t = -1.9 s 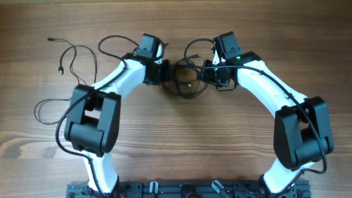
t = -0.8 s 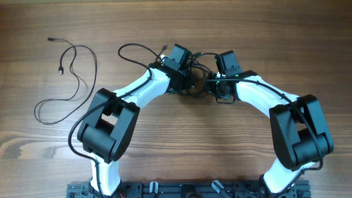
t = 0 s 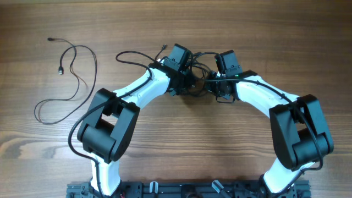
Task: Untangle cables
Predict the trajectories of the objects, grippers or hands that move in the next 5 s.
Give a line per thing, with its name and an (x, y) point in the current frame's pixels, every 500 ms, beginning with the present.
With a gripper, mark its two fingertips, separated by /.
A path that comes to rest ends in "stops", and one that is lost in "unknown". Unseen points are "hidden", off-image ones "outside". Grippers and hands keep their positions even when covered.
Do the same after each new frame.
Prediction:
robot's left gripper: (186, 86)/(192, 81) (186, 82)/(191, 78) (186, 81)/(191, 77) (187, 80)/(187, 80) (172, 61)/(172, 61) (164, 66)/(175, 58) (179, 77)/(188, 72) (174, 72)/(181, 68) (178, 68)/(182, 65) (183, 76)/(189, 72) (180, 74)/(187, 69)

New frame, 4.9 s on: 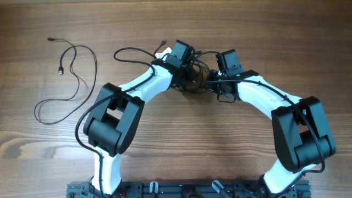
thin black cable: (183, 71) (181, 71) (180, 71) (180, 71) (180, 71) (176, 56) (139, 45) (109, 51) (123, 70) (151, 86) (157, 98)
thick black USB cable: (194, 73) (193, 73) (193, 73) (193, 73) (193, 73) (192, 68) (182, 69) (196, 69) (214, 70) (216, 73) (216, 74)
robot's left gripper: (182, 76)/(189, 71) (176, 62)/(187, 62) (184, 67)/(194, 73) (189, 69)/(196, 75) (191, 73)/(193, 74) (187, 52)/(187, 52) outside outside (24, 45)/(24, 45) (116, 59)/(116, 59) (119, 70)/(141, 62)
robot's right gripper: (210, 84)/(210, 84) (210, 84)/(210, 84) (210, 84)/(210, 84) (210, 84)/(210, 84) (210, 84)/(210, 84) (211, 84)/(212, 84) (212, 83)/(212, 83) (226, 73)/(226, 73) (256, 77)/(256, 77) (246, 87)/(247, 87) (224, 70)/(237, 74)

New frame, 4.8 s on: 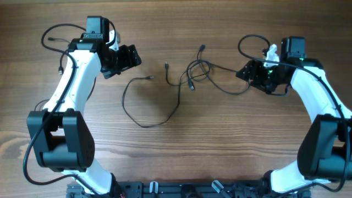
thin black cable: (157, 98) (157, 98) (157, 98) (157, 99) (157, 101) (160, 102) (163, 103) (160, 104) (156, 103) (150, 103) (151, 100)
thick black USB cable: (216, 74) (216, 74) (215, 74) (213, 76) (210, 81) (209, 82) (208, 83) (199, 81) (180, 78) (183, 62) (201, 65)
robot's left gripper: (120, 69)/(141, 61) (137, 68)/(151, 63) (167, 76)/(179, 72) (176, 82)/(182, 80) (174, 80)/(174, 80) (165, 77)/(165, 77) (170, 76)/(174, 74) (181, 76)/(182, 76) (159, 77)/(159, 77) (147, 75)/(147, 75) (146, 76)/(147, 75)
robot's right gripper: (236, 75)/(250, 82) (205, 61)/(211, 61) (197, 63)/(205, 64) (199, 69)/(199, 69) (193, 66)/(193, 66) (205, 61)/(205, 61) (189, 69)/(189, 69) (186, 70)/(186, 70) (187, 58)/(187, 58) (223, 39)/(224, 39) (269, 44)/(269, 44)

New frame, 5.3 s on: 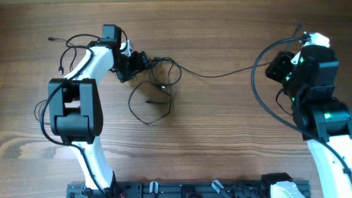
thin black cable: (153, 98) (152, 98) (158, 99) (158, 99) (158, 99) (158, 99) (158, 99) (158, 99) (158, 99) (158, 97) (159, 87)
thick black USB cable: (212, 69) (203, 81) (194, 84) (186, 79) (187, 75) (193, 76) (193, 76) (193, 76) (193, 76) (192, 75) (190, 72)
robot's left gripper: (136, 76)/(152, 67) (144, 75)/(153, 72) (157, 75)/(157, 75) (158, 76)/(158, 76) (158, 76)/(158, 76) (157, 75)/(158, 75) (157, 75)/(158, 75) (157, 75)/(159, 75) (157, 75)/(159, 75) (158, 75)/(158, 75) (146, 32)/(146, 32)
robot's right gripper: (280, 54)/(281, 54) (269, 75)/(270, 75) (228, 82)/(229, 82) (197, 76)/(199, 76) (188, 55)/(200, 55) (198, 53)/(222, 52) (187, 62)/(199, 54) (183, 74)/(194, 56) (191, 81)/(196, 72) (189, 80)/(189, 80) (194, 80)/(194, 80)

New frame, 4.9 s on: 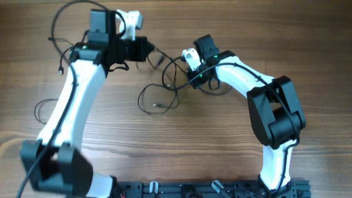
thin black cable: (158, 88) (160, 85) (161, 83) (157, 76) (133, 56) (109, 42) (105, 35) (105, 41) (110, 63) (114, 72) (115, 73)
thick black USB cable: (190, 73) (191, 72) (192, 71) (194, 70) (200, 68) (205, 71) (203, 73) stops
robot's left gripper: (152, 44)/(152, 44) (110, 24)/(110, 24) (137, 66)/(137, 66) (144, 72)/(144, 72) (134, 26)/(134, 26) outside outside (84, 29)/(84, 29) (93, 78)/(96, 76) (78, 73)/(105, 63) (109, 61)/(120, 57)
robot's right gripper: (192, 80)/(192, 80) (202, 78)/(202, 77) (211, 77)/(212, 77) (189, 63)/(192, 63) (196, 64)/(196, 64) (196, 62)/(196, 62) (196, 62)/(196, 62) (196, 61)/(196, 61) (196, 61)/(196, 61) (194, 61)/(196, 61) (191, 54)/(199, 54)

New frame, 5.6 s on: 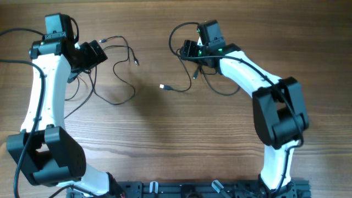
thick black USB cable: (202, 75) (202, 75) (202, 75) (212, 73) (218, 67) (219, 67) (219, 67) (219, 67) (217, 68) (214, 70) (212, 70)
robot's right gripper: (181, 51)/(197, 55) (179, 59)/(193, 58) (192, 86)/(193, 86) (209, 72)/(209, 72) (232, 41)/(233, 41) (195, 73)/(206, 65) (208, 61)/(222, 53) (214, 62)/(226, 55) (222, 57)/(223, 57) (209, 45)/(209, 45) (182, 57)/(196, 53)

